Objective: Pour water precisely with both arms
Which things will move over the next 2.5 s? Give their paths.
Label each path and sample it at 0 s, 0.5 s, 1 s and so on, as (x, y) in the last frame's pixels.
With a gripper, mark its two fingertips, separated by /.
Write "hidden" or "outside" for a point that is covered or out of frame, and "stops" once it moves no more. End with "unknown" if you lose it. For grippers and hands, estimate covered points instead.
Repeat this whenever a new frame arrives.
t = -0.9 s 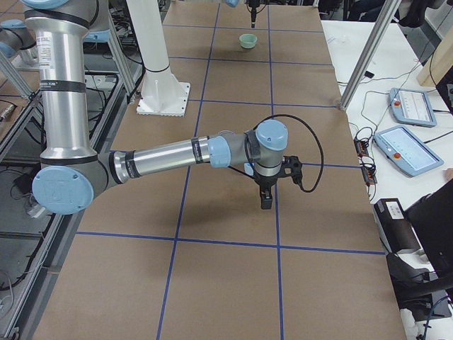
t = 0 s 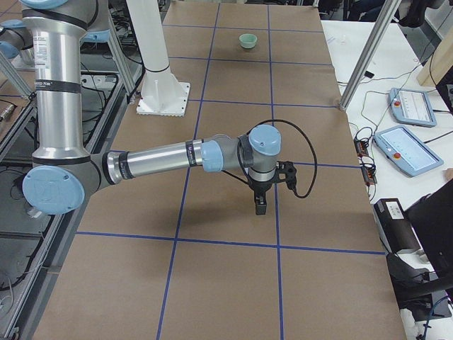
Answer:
robot's right gripper: (256, 190)/(259, 213) (248, 198)/(248, 222) (240, 207)/(239, 231) (237, 211)/(237, 237) stops

